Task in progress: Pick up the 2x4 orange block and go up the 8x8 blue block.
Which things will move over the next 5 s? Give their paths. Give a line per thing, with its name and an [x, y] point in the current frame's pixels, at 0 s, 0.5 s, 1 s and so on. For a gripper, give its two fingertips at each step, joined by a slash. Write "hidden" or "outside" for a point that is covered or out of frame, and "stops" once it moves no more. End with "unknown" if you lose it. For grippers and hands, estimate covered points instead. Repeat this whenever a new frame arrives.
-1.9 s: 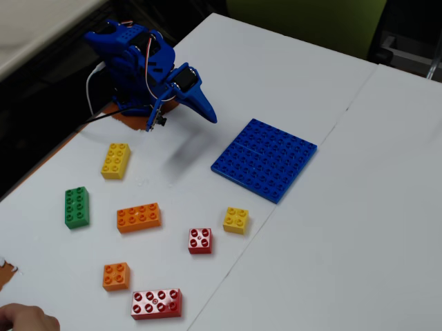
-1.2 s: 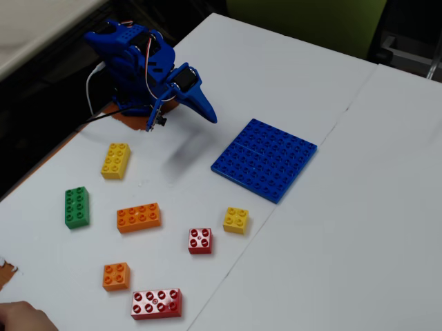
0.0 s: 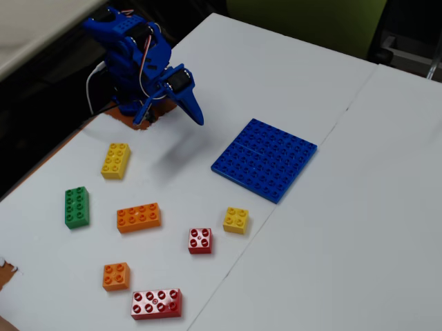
orange 2x4 block: [139, 218] [139, 218] [139, 218] [139, 218] [139, 218] [139, 218] [139, 218] [138, 218] [137, 217] [145, 214] [180, 184]
gripper: [201, 125]/[201, 125] [188, 109]/[188, 109] [165, 133]/[165, 133] [146, 159]/[146, 167] [131, 175]/[128, 195] [134, 192]/[129, 216] [139, 207]/[135, 231] [140, 210]/[137, 228] [140, 213]/[137, 226] [148, 210]/[147, 223] [180, 184]/[184, 194]

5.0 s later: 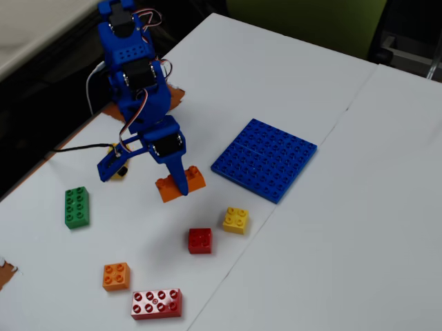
orange 2x4 block: [180, 184] [197, 159] [223, 143] [239, 134] [248, 127] [249, 129] [254, 125] [257, 123] [258, 125] [258, 128] [260, 130]
gripper: [180, 184]/[184, 194] [197, 156]/[200, 166] [215, 144]/[222, 152] [244, 134]/[260, 133] [248, 130]/[264, 121] [242, 138]/[255, 128] [254, 135]/[265, 125] [248, 132]/[260, 122] [251, 135]/[263, 125] [249, 135]/[261, 125] [252, 138]/[264, 128]

